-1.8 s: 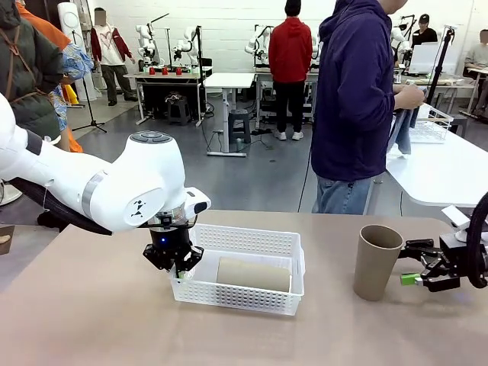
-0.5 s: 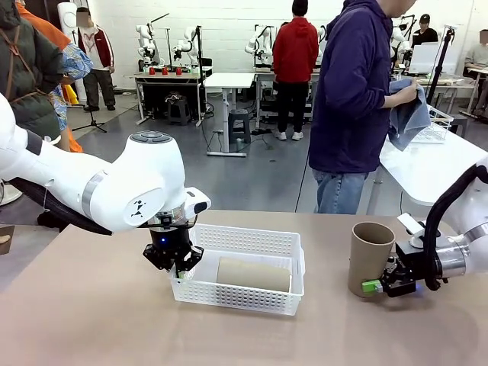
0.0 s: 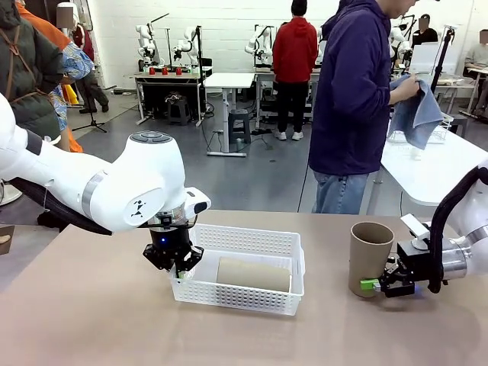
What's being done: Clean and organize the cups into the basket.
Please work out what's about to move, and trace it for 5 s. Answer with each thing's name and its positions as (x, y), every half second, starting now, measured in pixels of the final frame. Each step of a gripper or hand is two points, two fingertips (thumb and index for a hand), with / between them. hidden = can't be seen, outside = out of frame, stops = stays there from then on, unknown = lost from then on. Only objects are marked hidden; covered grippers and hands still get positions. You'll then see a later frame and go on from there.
brown cup: (370, 259) (377, 246) (400, 184) (402, 172) (389, 175) (330, 201) (271, 227) (260, 226) (258, 233) (256, 242) (253, 253)
blue cloth: (416, 111) (419, 99) (421, 105) (421, 103) (418, 99) (415, 101) stops
robot's right gripper: (350, 272)/(352, 275) (356, 253)/(364, 272) (378, 183)/(380, 201) (378, 179)/(379, 196) (368, 182)/(370, 200) (284, 223)/(285, 244) (269, 245)/(270, 263) (267, 232)/(269, 249) (267, 238)/(268, 253) (265, 250)/(266, 266) (265, 248)/(267, 267)

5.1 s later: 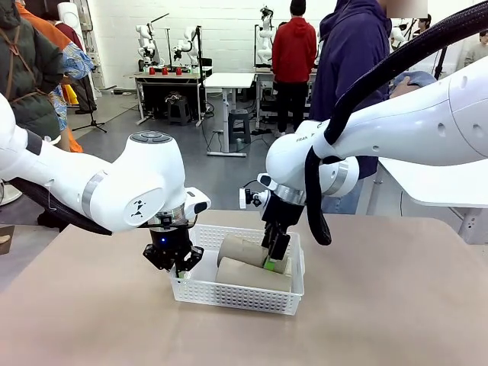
light green cup: hidden hidden hidden (412, 96) (417, 108) (418, 193) (379, 249) (378, 259) stops
blue cloth: (413, 102) (410, 103) (406, 105) (408, 116) (422, 121) (422, 126) (425, 128) (420, 128) (408, 122) (391, 117) (388, 119)
hand on the left: (407, 78)/(420, 87) outside (408, 72)/(417, 79) (419, 77)/(427, 88) (432, 92)/(446, 103) (412, 188)/(433, 183) (397, 213)/(384, 224) (384, 219)/(345, 228) (402, 126)/(400, 134) (398, 93)/(406, 98) (395, 94)/(403, 99)
hand on the right: outside outside outside outside (416, 91)/(421, 99) (424, 101)/(422, 116) (427, 100)/(425, 116) (424, 99)/(421, 115) (409, 91)/(412, 100) (393, 88)/(398, 93) (390, 88)/(396, 93)
robot's right gripper: (265, 248)/(267, 267) (268, 211)/(271, 229) (357, 185)/(379, 210) (430, 205)/(452, 232) (440, 220)/(456, 243) (438, 220)/(454, 242) (439, 220)/(454, 242) (439, 220)/(454, 242) (439, 220)/(454, 242) (430, 234)/(444, 256) (416, 249)/(427, 270)

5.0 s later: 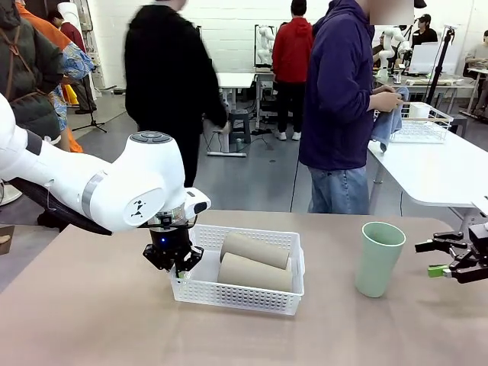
light green cup: (378, 259) (378, 259) (378, 259) (378, 259) (378, 259) (378, 259) (378, 259) (378, 250) (379, 206) (380, 169) (377, 166)
blue cloth: (388, 119) (392, 119) (400, 123) (405, 130) (406, 134) (427, 133) (434, 148) (425, 163) (425, 164) (429, 165) (433, 166)
hand on the left: (395, 94)/(403, 99) (397, 95)/(406, 101) (411, 92)/(420, 98) (422, 85)/(431, 92) (439, 82)/(448, 90) (470, 96)/(478, 104) (449, 121)/(451, 133) (437, 154)/(437, 164) (443, 155)/(448, 163) (434, 149)/(439, 157) (419, 156)/(424, 162)
hand on the right: (390, 88)/(396, 93) (393, 88)/(400, 94) (400, 88)/(406, 94) (405, 88)/(412, 93) (414, 86)/(420, 91) (422, 88)/(424, 97) outside outside outside outside outside
robot's right gripper: (416, 249)/(427, 270) (399, 254)/(411, 276) (397, 256)/(409, 278) (392, 257)/(405, 279) (379, 265)/(392, 288) (365, 263)/(378, 285) (361, 272)/(362, 274) (361, 264)/(370, 281) (363, 221)/(369, 233) (361, 179)/(366, 191) (362, 181)/(366, 194)

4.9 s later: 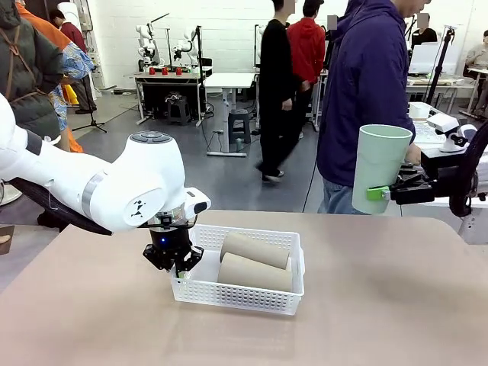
light green cup: (379, 169) (368, 158) (275, 184) (271, 232) (266, 234) (264, 245) (264, 249) (267, 258) (272, 271) (295, 289) (346, 321)
blue cloth: (433, 166) (435, 167) (436, 169) (441, 169) stops
hand on the left: (419, 156)/(424, 162) outside (448, 172)/(461, 167) (429, 171)/(445, 168) (402, 155)/(401, 165) (366, 183)/(372, 189) (354, 190)/(362, 195) (357, 189)/(365, 194) (365, 189)/(372, 193) (371, 188)/(377, 192) (368, 210)/(374, 216)
robot's right gripper: (362, 181)/(366, 193) (355, 171)/(359, 189) (286, 199)/(291, 224) (284, 236)/(288, 254) (279, 239)/(282, 254) (275, 251)/(276, 263) (276, 253)/(277, 266) (274, 248)/(276, 263) (266, 227)/(273, 246) (285, 222)/(293, 241) (282, 225)/(290, 244)

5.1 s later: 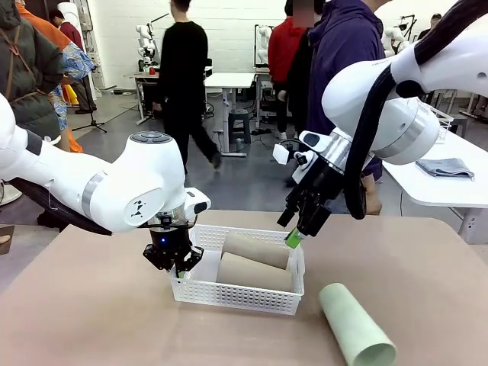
light green cup: (356, 328) (390, 321) (414, 311) (423, 305) (422, 307) (414, 311) (405, 315) (399, 318) stops
hand on the left: (368, 210)/(374, 216) (367, 209)/(374, 215) (358, 207)/(365, 213) (355, 208)/(363, 213) (354, 208)/(363, 213) (356, 208)/(365, 213) (358, 208)/(367, 213) (360, 207)/(369, 213) stops
robot's right gripper: (282, 225)/(289, 244) (281, 224)/(289, 243) (294, 224)/(302, 245) (358, 216)/(367, 242) (405, 216)/(408, 244) (403, 215)/(407, 244) (404, 216)/(408, 245) (432, 239)/(437, 270) (417, 237)/(409, 259) (410, 241)/(395, 260) (412, 253)/(397, 272)

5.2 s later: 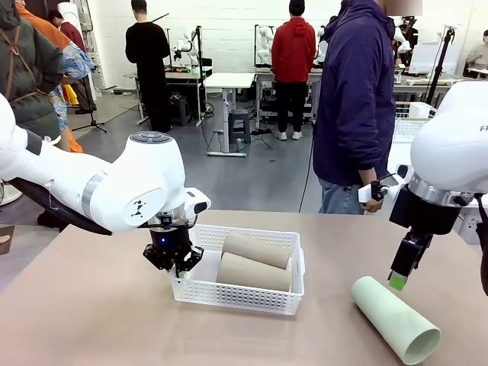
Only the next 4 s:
robot's right gripper: (411, 265)/(396, 284) (403, 278)/(387, 297) (396, 284)/(380, 303) (393, 295)/(376, 312) (393, 296)/(376, 313) (397, 291)/(381, 309) (397, 291)/(381, 310) (389, 297)/(370, 314) (375, 312)/(372, 315)

